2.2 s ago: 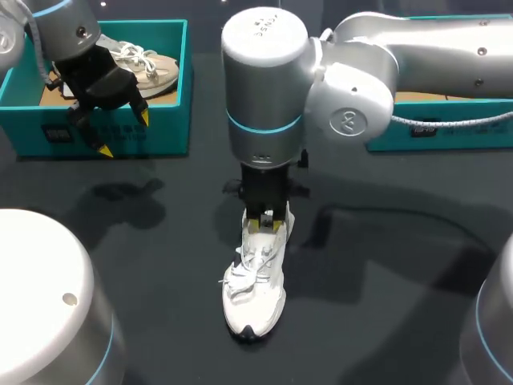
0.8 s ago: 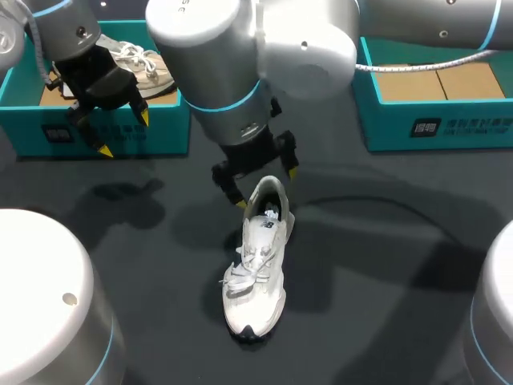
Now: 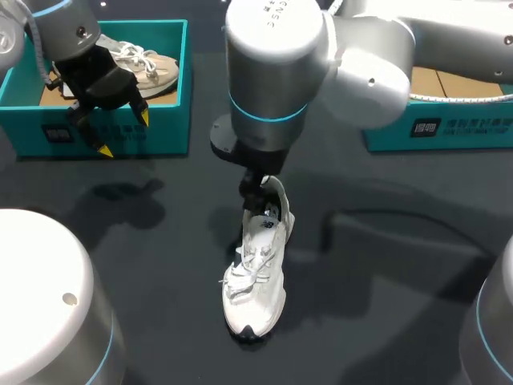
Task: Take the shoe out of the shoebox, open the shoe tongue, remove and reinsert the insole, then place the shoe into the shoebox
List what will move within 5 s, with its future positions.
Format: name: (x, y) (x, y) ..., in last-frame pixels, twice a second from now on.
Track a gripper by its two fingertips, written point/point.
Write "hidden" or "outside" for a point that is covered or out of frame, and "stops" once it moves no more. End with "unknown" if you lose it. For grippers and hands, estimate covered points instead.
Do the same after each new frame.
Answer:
white sneaker: (258, 263) (258, 263) (258, 263) (258, 263) (257, 260) (255, 254) (254, 249) (271, 229) (293, 205) (316, 181) (379, 132)
robot's right gripper: (254, 209)/(270, 170) (260, 201)/(273, 165) (266, 200)/(275, 175) (268, 205)/(274, 184) (267, 204)/(272, 188) (269, 199)/(272, 191) (267, 194)/(269, 189) (280, 163)/(281, 159) (291, 153)/(292, 149) (324, 112)/(325, 107) (395, 59)/(395, 54)

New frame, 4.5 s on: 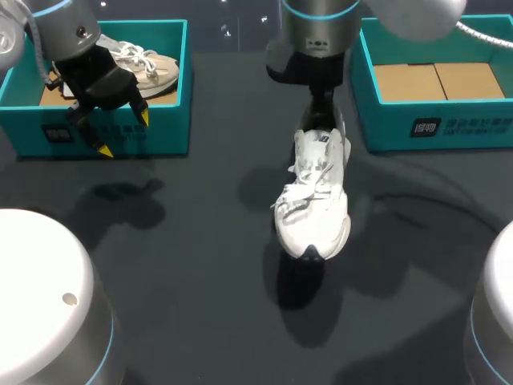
white sneaker: (316, 181) (379, 132) (442, 83) (451, 70) (484, 45) (499, 39) (490, 45) (473, 40) (466, 42) (461, 47) (457, 52)
robot's right gripper: (324, 112)/(325, 107) (395, 59)/(395, 54) (430, 23)/(430, 19) (436, 14)/(436, 9) outside outside outside outside outside outside outside

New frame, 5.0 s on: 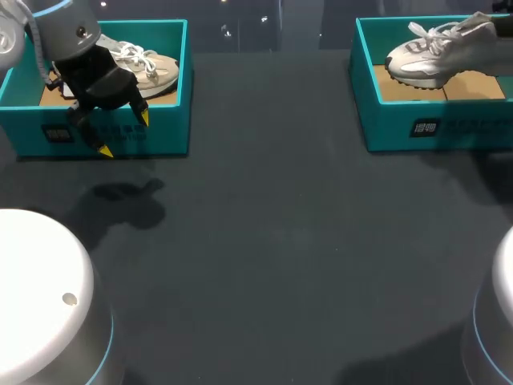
white sneaker: (457, 52) (455, 66) (451, 82) (448, 90) (448, 93) (450, 97) stops
robot's right gripper: outside outside outside outside outside outside (511, 98)/outside (508, 104)/(511, 103) (500, 104)/outside (494, 95)/outside (487, 74)/outside

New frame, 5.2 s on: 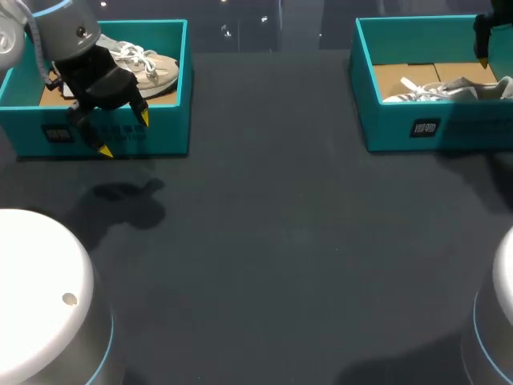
robot's left gripper: (142, 127)/(111, 155) (142, 127)/(111, 155) (130, 118)/(94, 143) (99, 89)/(59, 108) (81, 53)/(41, 69) (64, 29)/(22, 37) (59, 19)/(19, 26) (69, 31)/(32, 35) (69, 47)/(40, 48) (73, 59)/(44, 59) (75, 65)/(47, 65)
robot's right gripper: (485, 66)/outside (482, 58)/outside stops

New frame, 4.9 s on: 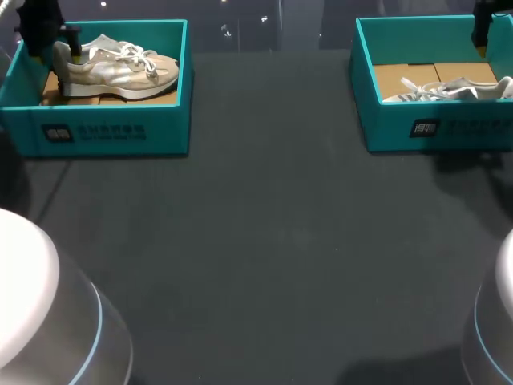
beige sneaker: (113, 70) (113, 70) (113, 70) (115, 68) (115, 65) (102, 44) (91, 15) (89, 2) (97, 1) (131, 13) (167, 63)
robot's left gripper: (75, 64)/(46, 64) (75, 67)/(47, 67) (75, 70)/(49, 70) (64, 72)/(55, 71) (61, 71)/(55, 71) (49, 53)/(43, 53) (35, 24)/(29, 24) outside outside (55, 8)/(47, 7) (86, 66)/(78, 64)

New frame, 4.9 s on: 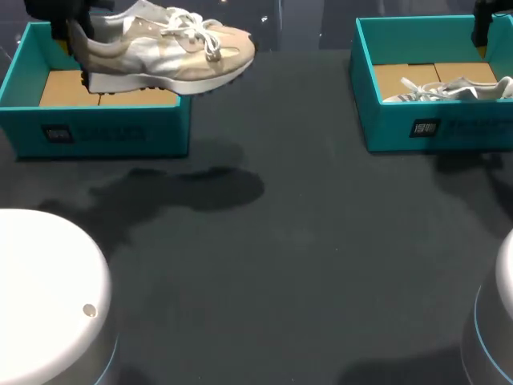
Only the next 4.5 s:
beige sneaker: (159, 51) (196, 112) (231, 165) (253, 189) (275, 213) (294, 233) (295, 240) (296, 247) stops
robot's left gripper: (81, 54)/(72, 53) (108, 107)/(99, 106) (145, 157)/(136, 155) (172, 185)/(163, 183) (183, 191)/(174, 189) (216, 222)/(208, 220) (220, 234)/(212, 233) (221, 241)/(213, 240) stops

